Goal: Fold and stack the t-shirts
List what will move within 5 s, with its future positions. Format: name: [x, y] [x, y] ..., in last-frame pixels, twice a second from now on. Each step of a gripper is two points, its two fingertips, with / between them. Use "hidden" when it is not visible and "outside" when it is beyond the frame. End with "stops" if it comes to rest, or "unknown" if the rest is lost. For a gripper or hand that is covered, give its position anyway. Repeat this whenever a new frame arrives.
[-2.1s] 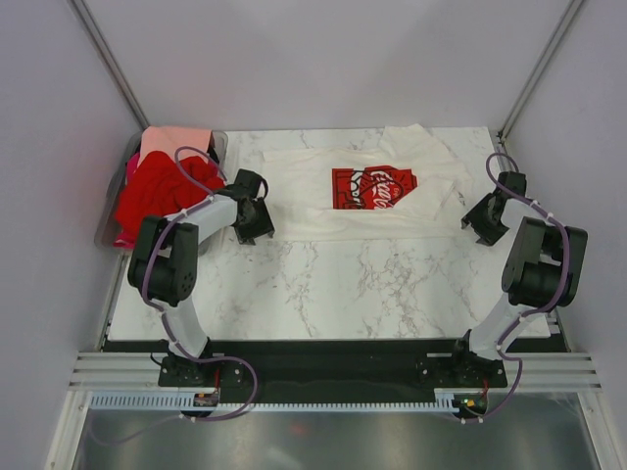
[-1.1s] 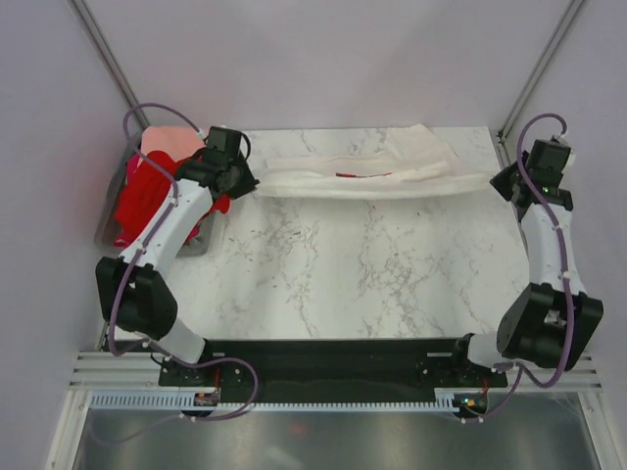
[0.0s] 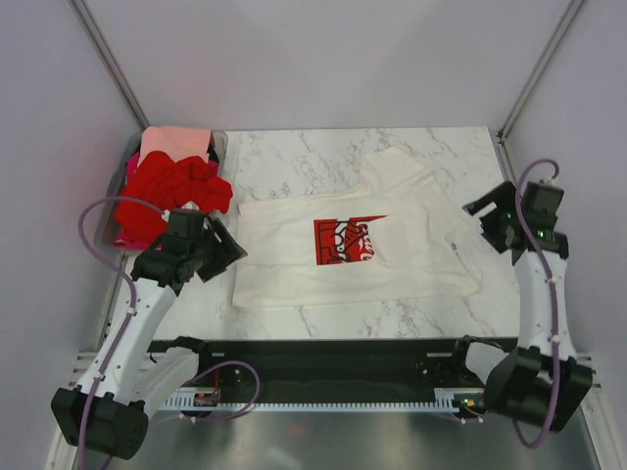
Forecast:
white t-shirt with red logo: [361, 242] [361, 242] [361, 242] [361, 242] [361, 242] [361, 242] [361, 242] [361, 242] [359, 248] [355, 263] [353, 262]
robot's left gripper: [225, 267]/[244, 253] [222, 259]/[242, 252] [224, 262]/[243, 256] [231, 253]/[245, 248] [240, 203]/[249, 198] [240, 211]/[251, 205] [242, 212]/[250, 208] [246, 210]/[246, 210] [243, 201]/[243, 201] [233, 231]/[233, 231] [226, 251]/[241, 241]
robot's right gripper: [464, 207]/[481, 231] [407, 145]/[430, 157] [395, 146]/[415, 154] [391, 155]/[391, 155] [394, 159]/[394, 159] [398, 152]/[398, 152] [399, 161]/[399, 161] [401, 162]/[401, 162] [423, 165]/[423, 165] [447, 227]/[447, 227] [443, 243]/[461, 266]

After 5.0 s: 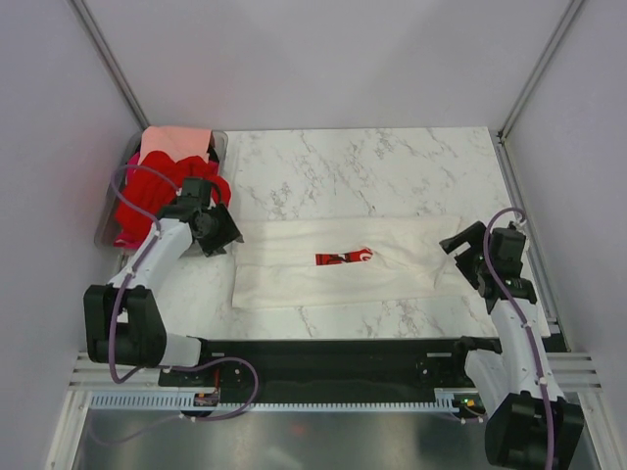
white t-shirt with red logo: [353, 261] [347, 253] [340, 242] [334, 237] [333, 237] [333, 237] [333, 237] [334, 238] [335, 240] [335, 214] [335, 203]
robot's left gripper: [226, 250]/[242, 241] [262, 255]/[275, 251] [289, 296]/[301, 291] [339, 295]/[351, 291] [321, 260]/[335, 255] [262, 313]/[276, 309] [263, 324]/[276, 319] [273, 324]/[285, 319] [288, 327]/[288, 327] [298, 254]/[298, 254] [293, 207]/[293, 207]
robot's right gripper: [441, 243]/[459, 266] [407, 251]/[426, 272] [382, 174]/[399, 191] [342, 156]/[359, 169] [361, 160]/[383, 174] [381, 298]/[402, 306] [374, 322]/[383, 325] [376, 324]/[377, 325] [378, 327]/[378, 327] [372, 258]/[372, 258] [375, 206]/[375, 206]

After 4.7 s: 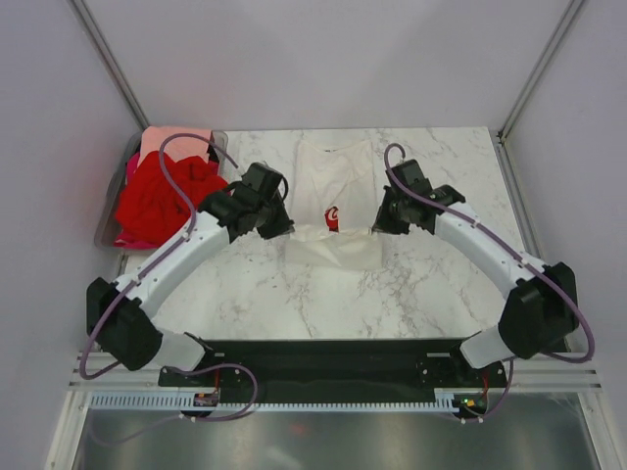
robot's left gripper: [292, 230]/[292, 230] [294, 208]/[294, 208] [290, 205]/[303, 201] [258, 218]/[275, 213] [232, 263]/[249, 260] [238, 273]/[255, 269] [269, 258]/[282, 254] [276, 251]/[289, 246] [281, 252]/[293, 247] [289, 255]/[291, 254] [289, 260]/[289, 260]
robot's right gripper: [375, 229]/[375, 229] [371, 205]/[371, 205] [367, 199]/[382, 204] [338, 211]/[355, 211] [326, 218]/[342, 217] [354, 179]/[373, 178] [377, 247]/[395, 251] [371, 255]/[385, 260] [372, 254]/[378, 256] [372, 255]/[376, 256] [378, 266]/[378, 266]

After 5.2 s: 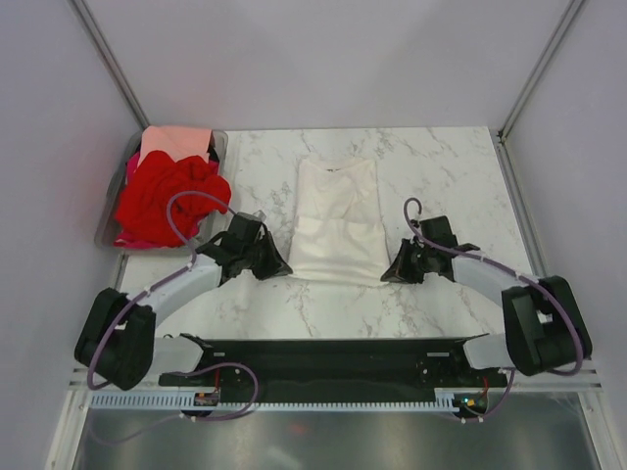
white t-shirt with red logo: [338, 223] [331, 236] [329, 229] [334, 217] [332, 215] [332, 215] [332, 215] [330, 216] [400, 190] [436, 166] [457, 156]
robot's left gripper: [290, 271]/[290, 271] [284, 274]/[284, 274] [274, 225]/[274, 225] [282, 193]/[282, 193] [264, 195]/[279, 186] [268, 241]/[285, 236] [246, 273]/[263, 269] [244, 274]/[259, 271] stops
robot's right gripper: [383, 279]/[383, 279] [388, 258]/[388, 258] [381, 214]/[381, 214] [374, 181]/[375, 181] [370, 181]/[391, 189] [363, 209]/[385, 219] [362, 198]/[381, 205] [366, 205]/[366, 205] [433, 179]/[433, 179] [478, 152]/[478, 152] [493, 139]/[513, 151]

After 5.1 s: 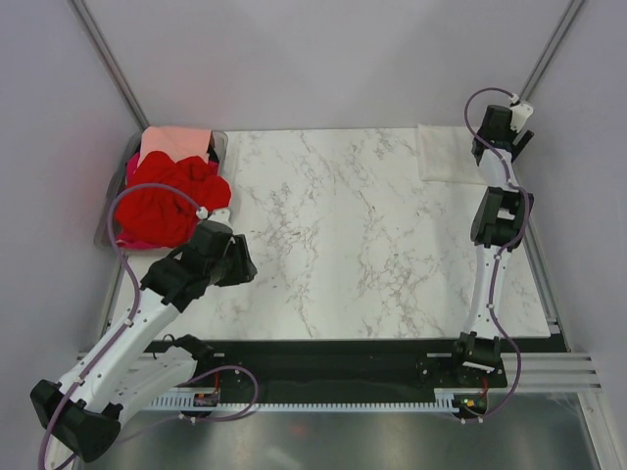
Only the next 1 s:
robot's right gripper: [493, 136]/[516, 150] [461, 97]/[489, 116] [413, 223]/[441, 234]

